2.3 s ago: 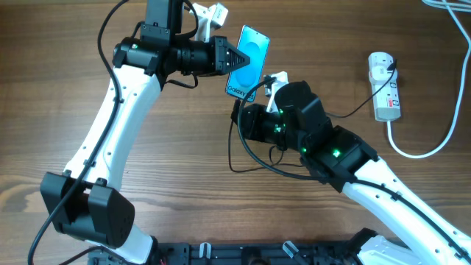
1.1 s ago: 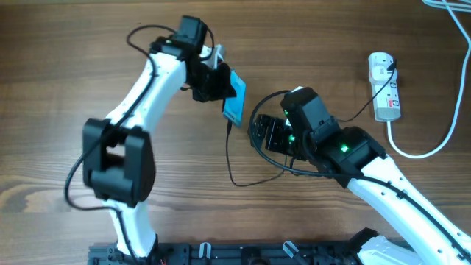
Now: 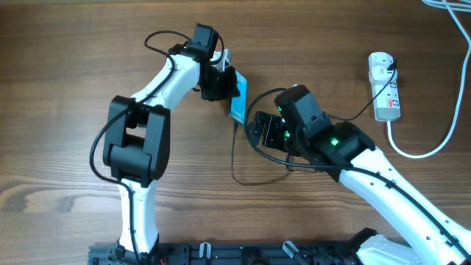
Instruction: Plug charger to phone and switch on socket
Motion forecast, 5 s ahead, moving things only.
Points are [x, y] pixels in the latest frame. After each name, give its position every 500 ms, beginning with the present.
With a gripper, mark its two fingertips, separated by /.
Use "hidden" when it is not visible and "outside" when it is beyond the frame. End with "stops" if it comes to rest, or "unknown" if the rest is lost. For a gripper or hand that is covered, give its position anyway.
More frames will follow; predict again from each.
robot's left gripper: [237, 95]/[240, 94] [232, 101]/[240, 100] [214, 107]/[236, 104] [163, 72]/[199, 58] [158, 112]/[202, 105] [150, 151]/[191, 146] [158, 147]/[199, 140] stops
robot's right gripper: [250, 127]/[284, 136] [251, 129]/[285, 137] [254, 134]/[289, 143] [276, 136]/[311, 149] [275, 135]/[311, 148] [276, 138]/[312, 148] [323, 98]/[358, 117] [409, 60]/[438, 91] [425, 67]/[449, 97] [417, 77]/[443, 102] [403, 85]/[428, 108]

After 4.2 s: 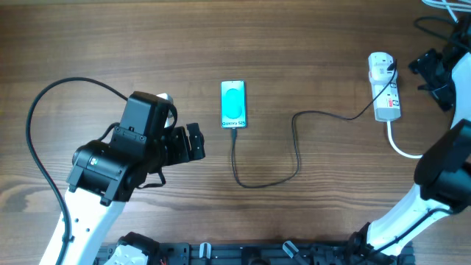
robot's right gripper: [420, 74]/[444, 102] [410, 79]/[436, 103] [398, 85]/[423, 108] [396, 84]/[420, 107] [395, 84]/[419, 106] [393, 85]/[418, 107] [406, 82]/[432, 107] [406, 85]/[438, 114] [396, 125]/[431, 152] [394, 124]/[428, 151] [344, 138]/[379, 145]

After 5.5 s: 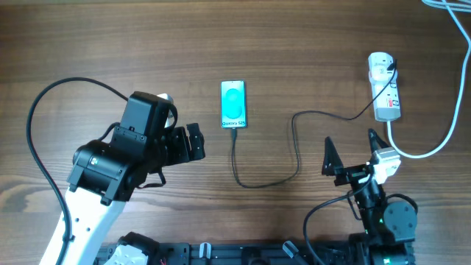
robot's left gripper: [162, 147]/[202, 139] [162, 147]/[202, 139] [162, 147]/[202, 139] [162, 147]/[202, 139] [161, 147]/[195, 143] [145, 152]/[183, 158] [136, 133]/[175, 141] [130, 139]/[168, 142] [119, 141]/[159, 140] stops

